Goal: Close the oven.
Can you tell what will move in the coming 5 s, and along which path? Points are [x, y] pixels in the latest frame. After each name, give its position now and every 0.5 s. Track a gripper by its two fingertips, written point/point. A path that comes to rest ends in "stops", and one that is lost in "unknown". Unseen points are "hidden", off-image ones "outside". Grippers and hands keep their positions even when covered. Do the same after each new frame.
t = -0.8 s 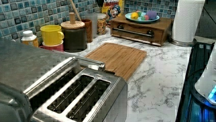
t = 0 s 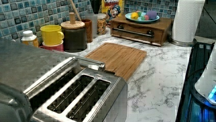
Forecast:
toaster oven door with metal handle: [73, 66] [73, 66] [73, 66] [73, 66] [72, 66] [72, 66] [72, 66] [72, 66] [72, 66] [72, 64] [70, 61]
black robot gripper: [95, 14]/[97, 14] [92, 28]/[94, 27] [90, 38]/[93, 37] [88, 44]/[90, 44] [85, 56]/[87, 56] [83, 61]/[86, 60] [83, 60]/[86, 60] [83, 60]/[85, 60] [82, 60]/[85, 60] [82, 58]/[85, 58] [80, 52]/[83, 53]

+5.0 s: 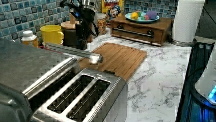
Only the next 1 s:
toaster oven door with metal handle: [70, 61] [62, 57] [51, 56]
black robot gripper: [80, 52]/[83, 53] [69, 45]/[72, 45] [51, 49]/[55, 50]

